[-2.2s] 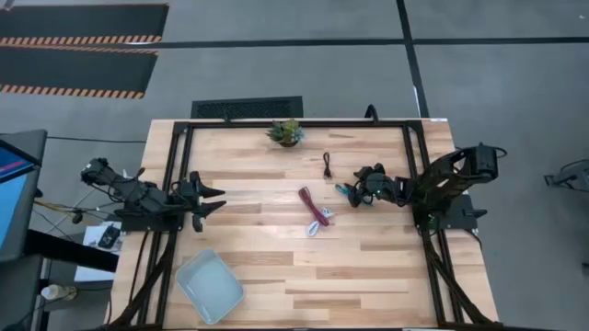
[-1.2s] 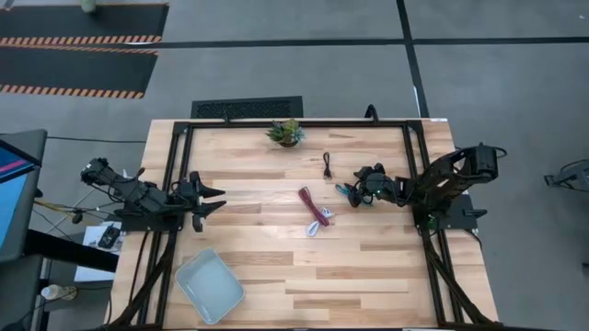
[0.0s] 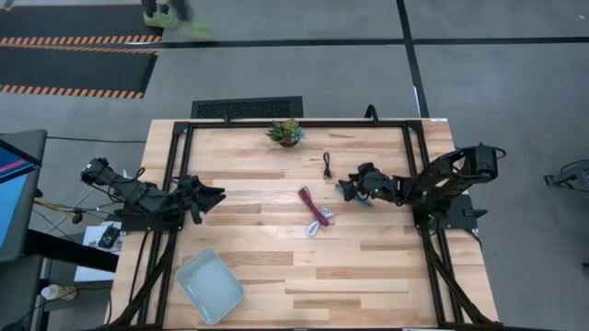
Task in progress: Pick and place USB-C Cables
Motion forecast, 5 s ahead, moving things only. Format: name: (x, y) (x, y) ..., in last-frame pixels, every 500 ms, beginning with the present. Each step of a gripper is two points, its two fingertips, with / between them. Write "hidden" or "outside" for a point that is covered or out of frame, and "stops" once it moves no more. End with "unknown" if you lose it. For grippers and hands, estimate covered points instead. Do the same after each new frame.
robot's right gripper: (338, 180)/(348, 175) (309, 177)/(315, 172) (304, 222)/(308, 208) (361, 254)/(373, 239) (359, 259)/(369, 243) (358, 240)/(369, 225) (370, 227)/(381, 211) (385, 221)/(398, 206) (379, 224)/(392, 209) (382, 239)/(395, 224) (371, 251)/(382, 235)

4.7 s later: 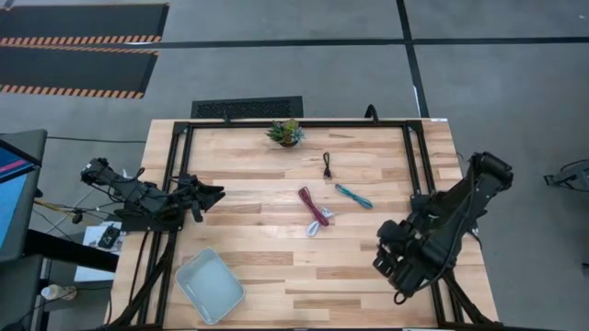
robot's right gripper: (377, 244)/(389, 229) (369, 251)/(381, 235) (363, 245)/(375, 230) (353, 235)/(365, 219) (372, 214)/(385, 200) (373, 214)/(385, 202) (371, 218)/(384, 206) (368, 216)/(379, 203) (366, 199)/(377, 186) (362, 191)/(372, 178) (363, 196)/(372, 183)

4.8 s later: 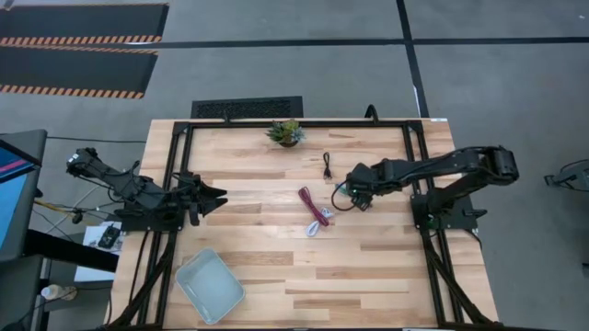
teal bundled cable: (353, 196) (353, 196) (353, 196) (353, 196) (353, 196) (354, 196) (354, 194) (338, 175) (350, 160) (339, 172) (328, 184)
robot's right gripper: (364, 192)/(374, 179) (356, 199)/(365, 185) (355, 196)/(364, 182) (353, 196)/(362, 182) (355, 200)/(363, 187) (357, 200)/(363, 191) (358, 193)/(358, 193) (341, 179)/(341, 179) (348, 165)/(348, 165) (350, 184)/(350, 184) (337, 195)/(337, 194)

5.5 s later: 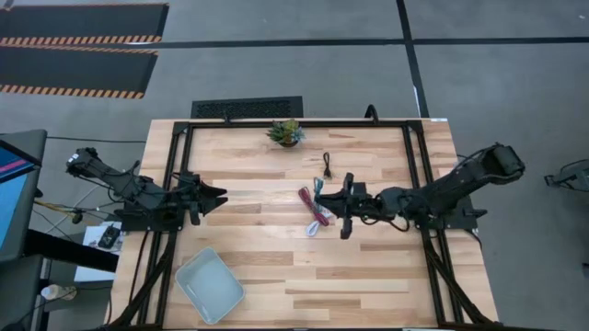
teal bundled cable: (318, 196) (309, 201) (300, 206) (291, 211) (275, 211) (259, 211) (248, 209) (244, 204) (241, 199) stops
robot's left gripper: (227, 192)/(228, 199) (228, 192)/(227, 200) (227, 191)/(228, 199) (227, 189)/(228, 196) (227, 187)/(228, 195) (228, 193)/(228, 201) (228, 200)/(226, 210) stops
robot's right gripper: (314, 200)/(314, 200) (297, 205)/(297, 205) (290, 211)/(290, 211) (290, 216)/(290, 216) (288, 213)/(288, 212) (262, 215)/(262, 215) (245, 217)/(245, 216) (245, 209)/(245, 209) (239, 203)/(239, 203) stops

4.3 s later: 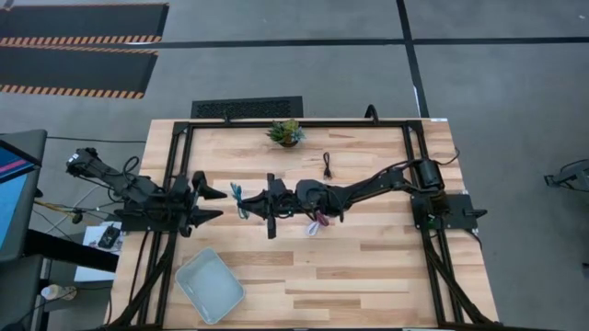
teal bundled cable: (239, 200) (239, 197) (233, 200) (227, 202) (225, 204) (228, 204) (229, 203) (228, 209) (225, 221) (226, 233) (228, 235)
robot's left gripper: (227, 197)/(223, 213) (227, 194)/(224, 210) (228, 194)/(225, 210) (228, 197)/(225, 211) (227, 201)/(227, 202) (231, 202)/(231, 203) (231, 199)/(231, 199) (231, 212)/(231, 212) (226, 229)/(226, 229) (226, 238)/(226, 238) (229, 233)/(229, 233)
robot's right gripper: (239, 205)/(239, 204) (239, 202)/(239, 202) (226, 210)/(226, 210) (223, 212)/(223, 211) (224, 213)/(224, 213) (226, 215)/(226, 212) (230, 224)/(233, 213) (257, 241)/(259, 227) (274, 258)/(275, 243) (254, 259)/(256, 245) (236, 260)/(238, 245)

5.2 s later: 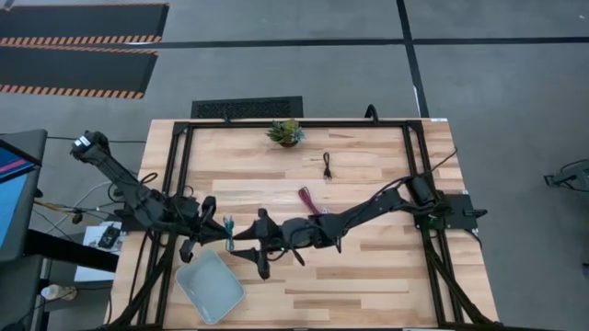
teal bundled cable: (229, 234) (233, 239) (236, 241) (239, 240) (248, 237) (214, 261) (208, 268) (213, 270) (215, 272) (215, 272) (211, 277)
robot's left gripper: (231, 235)/(231, 235) (238, 244)/(238, 244) (238, 242)/(238, 244) (241, 239)/(236, 252) (227, 206)/(228, 222) (219, 188)/(221, 204) stops
robot's right gripper: (231, 254)/(232, 239) (230, 252)/(231, 240) (232, 249)/(232, 248) (235, 246)/(235, 245) (243, 243)/(243, 243) (212, 269)/(212, 269) (208, 276)/(208, 275) (214, 279)/(214, 278) (217, 279)/(217, 279) (218, 282)/(218, 280) (216, 285)/(218, 274)

